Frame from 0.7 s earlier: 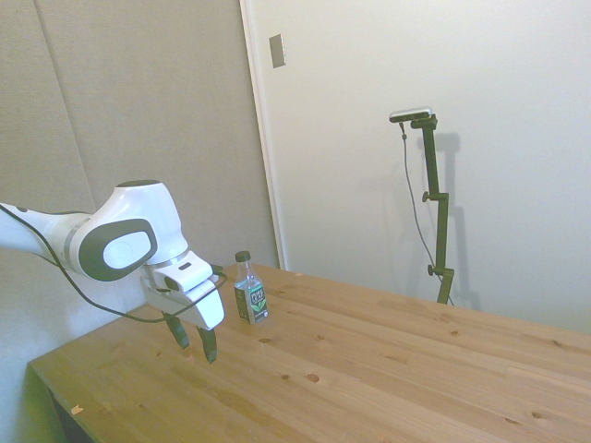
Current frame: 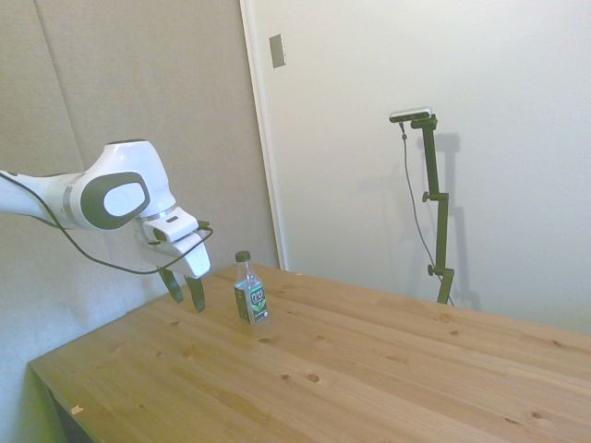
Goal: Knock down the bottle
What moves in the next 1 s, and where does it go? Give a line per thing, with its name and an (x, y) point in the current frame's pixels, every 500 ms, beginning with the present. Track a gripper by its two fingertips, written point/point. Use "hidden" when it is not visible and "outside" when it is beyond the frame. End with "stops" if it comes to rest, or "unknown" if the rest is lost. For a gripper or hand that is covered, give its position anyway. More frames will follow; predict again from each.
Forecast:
robot gripper: (179, 301)/(200, 310) (208, 284)/(218, 289) (230, 274)/(234, 276)

